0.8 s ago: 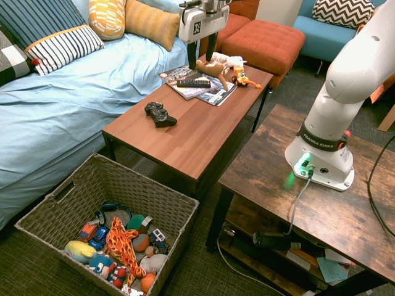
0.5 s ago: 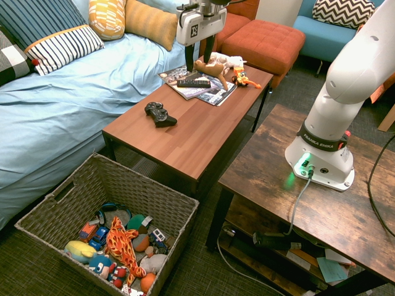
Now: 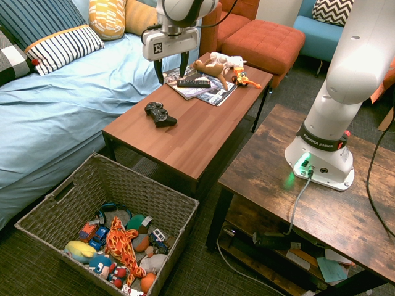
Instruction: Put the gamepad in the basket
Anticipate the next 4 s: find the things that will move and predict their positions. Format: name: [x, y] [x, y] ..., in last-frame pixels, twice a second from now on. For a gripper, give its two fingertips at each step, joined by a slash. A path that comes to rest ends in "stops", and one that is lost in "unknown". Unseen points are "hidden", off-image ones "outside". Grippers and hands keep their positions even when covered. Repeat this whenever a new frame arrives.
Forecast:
black gamepad: [160, 115] [160, 115] [160, 115] [160, 115] [160, 115] [153, 111] [143, 137] [134, 164] [125, 187]
robot gripper: [162, 84]/[181, 77] [147, 98]/[168, 92] [148, 113]/[166, 104] [149, 118]/[167, 112] [147, 119]/[165, 112] [143, 114]/[158, 109] [133, 139]/[147, 132] [123, 166]/[135, 158] [114, 190]/[125, 179]

